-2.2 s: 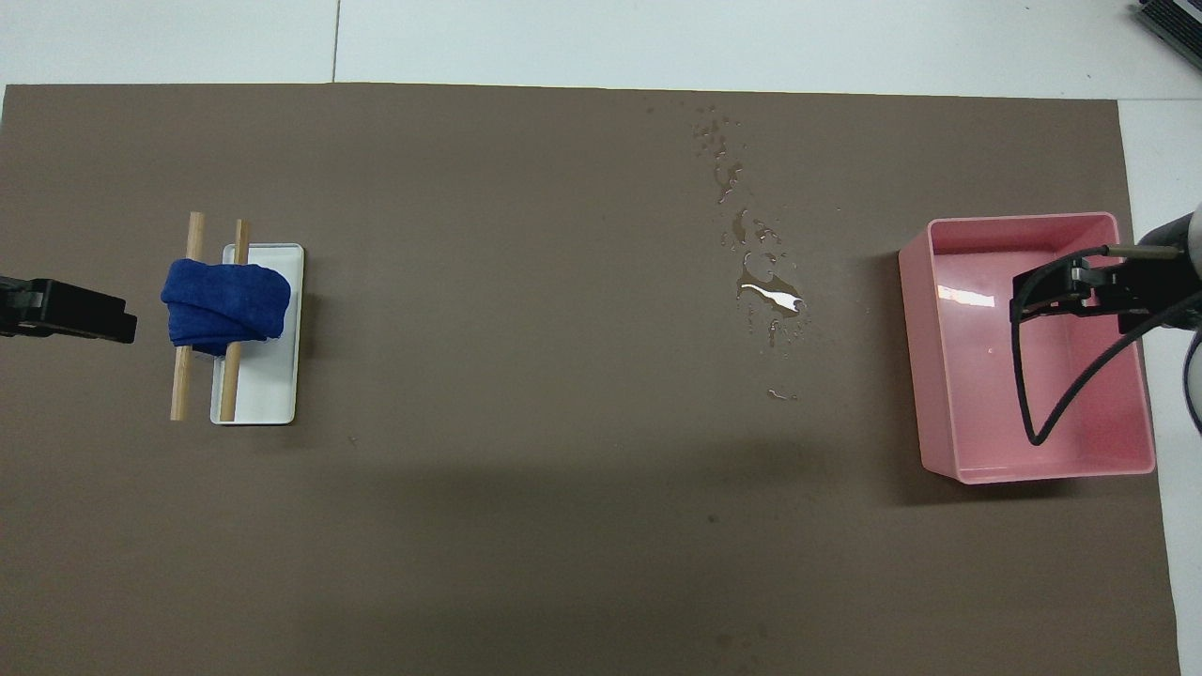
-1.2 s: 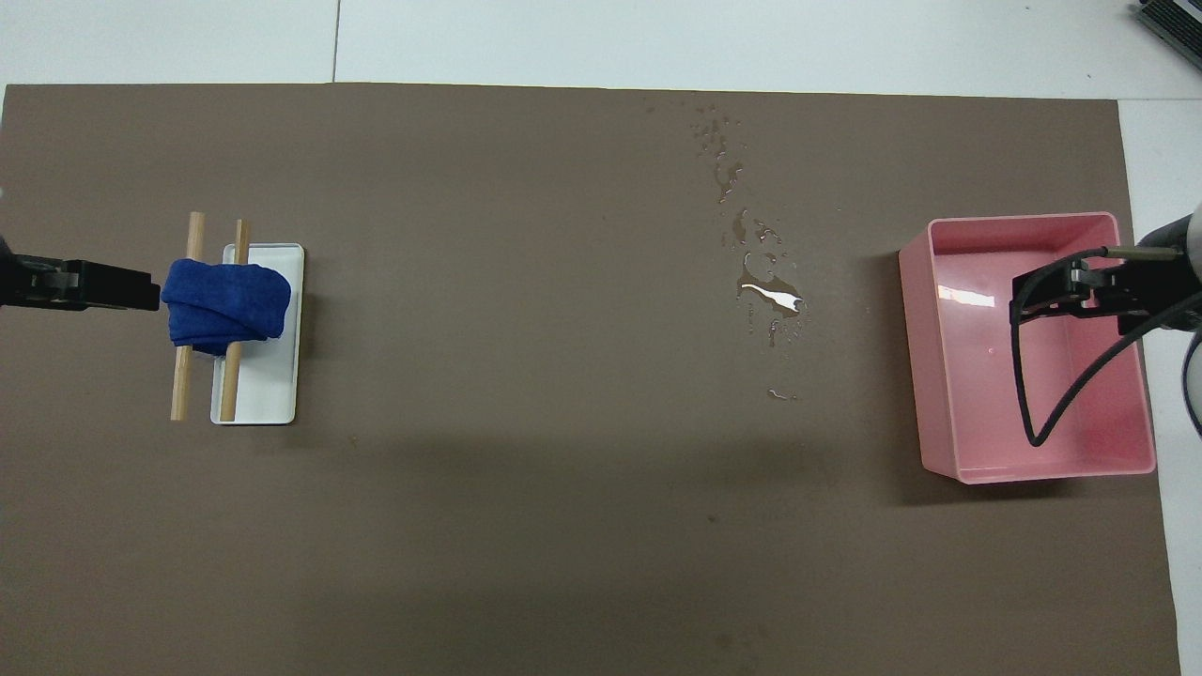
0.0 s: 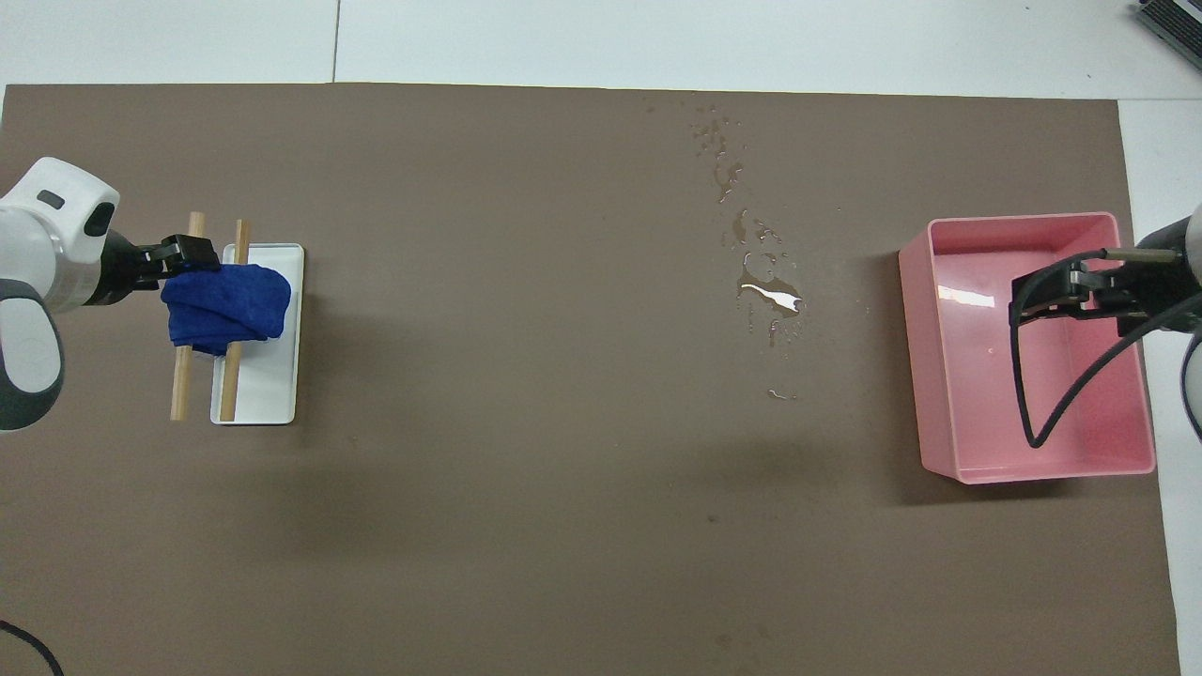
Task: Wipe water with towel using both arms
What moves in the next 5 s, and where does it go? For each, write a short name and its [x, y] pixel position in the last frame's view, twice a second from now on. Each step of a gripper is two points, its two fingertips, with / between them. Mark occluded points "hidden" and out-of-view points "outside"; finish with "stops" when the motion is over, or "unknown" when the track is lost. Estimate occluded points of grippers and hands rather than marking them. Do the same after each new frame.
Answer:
blue towel: [225, 304] [225, 304] [229, 304] [227, 300] [227, 300] [207, 302] [440, 304] [601, 259] [677, 256] [722, 285] [757, 302]
robot's left gripper: [209, 255]/[151, 274] [209, 259]/[160, 275] [196, 263]/[173, 271] [186, 263]/[173, 267] [183, 265]/[170, 268] [207, 255]/[194, 263] [400, 254]/[395, 270] [569, 221]/[575, 239] [648, 236]/[655, 253] [702, 263]/[709, 281] [733, 279]/[740, 297]
robot's right gripper: [1118, 326]/[1016, 316] [1118, 326]/[1016, 316] [1118, 326]/[1016, 316] [1118, 326]/[1016, 316] [1114, 326]/[1012, 317] [1110, 325]/[1007, 317] [1076, 331]/[978, 311] [964, 334]/[883, 276] [853, 338]/[813, 246] [782, 320]/[760, 224] [766, 310]/[751, 238]

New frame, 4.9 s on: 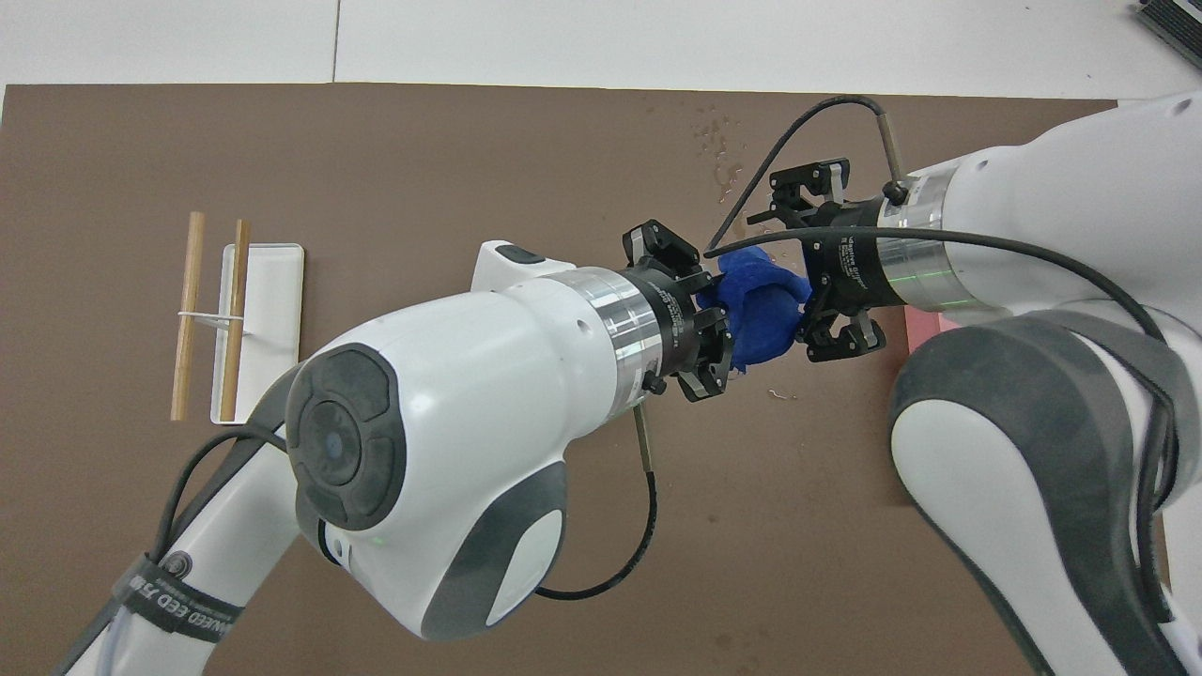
blue towel: [757, 306] [757, 287] [757, 285] [764, 215] [743, 163] [735, 167] [729, 185] [763, 246] [792, 300] [801, 346] [845, 377]
robot's left gripper: [730, 282]/[737, 300] [735, 275]/[742, 293] [706, 236]/[729, 294] [547, 137]/[565, 242] [425, 131]/[397, 222] [343, 175]/[261, 209] [224, 275]/[123, 274] [149, 318]/[33, 319] [144, 319]/[34, 325] [154, 321]/[44, 325] [128, 327]/[16, 320]
robot's right gripper: [772, 317]/[753, 229] [758, 285]/[753, 265] [766, 253]/[759, 234] [767, 177]/[760, 161] [754, 153]/[746, 143] [738, 163]/[728, 157] [731, 198]/[721, 193] [765, 253]/[755, 247] [794, 306]/[784, 300] [803, 353]/[793, 347] [819, 392]/[807, 385]

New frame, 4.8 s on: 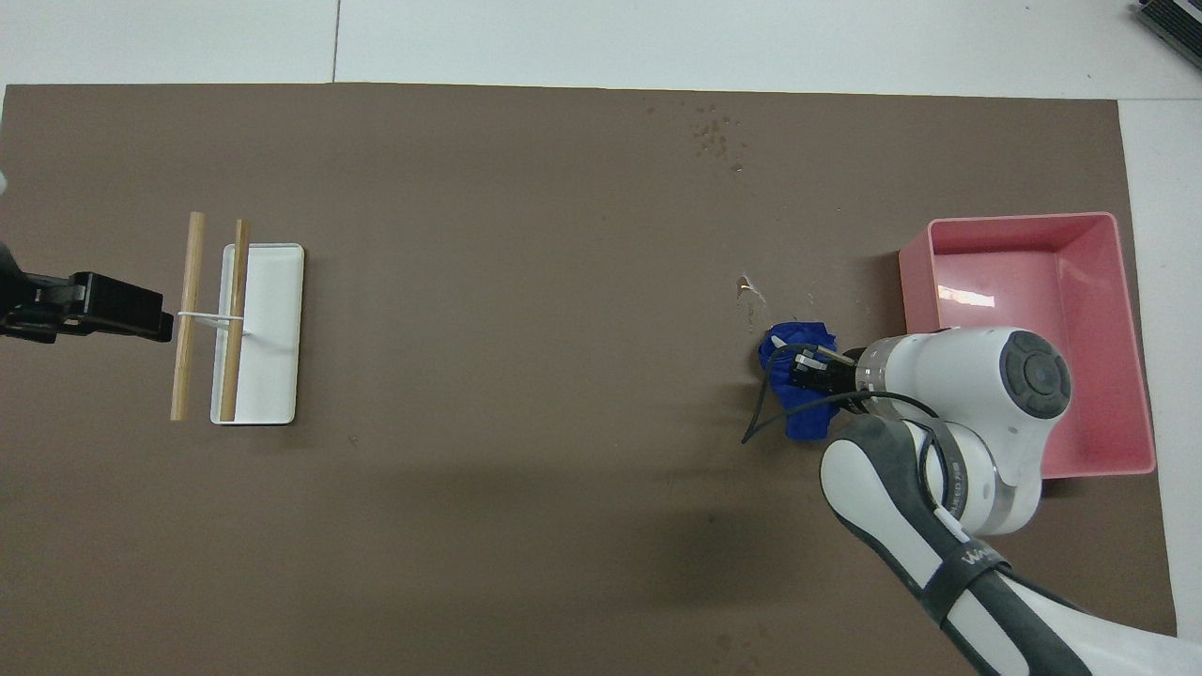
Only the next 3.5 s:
blue towel: [802, 377] [914, 376] [1036, 359] [1026, 381] [1008, 398] [1001, 404] stops
robot's left gripper: [154, 324]/[44, 324] [119, 328]/[6, 323] stops
robot's right gripper: [804, 388]/[793, 382] [926, 367]/[913, 360] [1058, 356]/[1043, 350] [1030, 378]/[1017, 372] [1029, 377]/[1008, 368] [1085, 367]/[1013, 343] [1130, 322]/[1036, 308] [1125, 309]/[1022, 302]

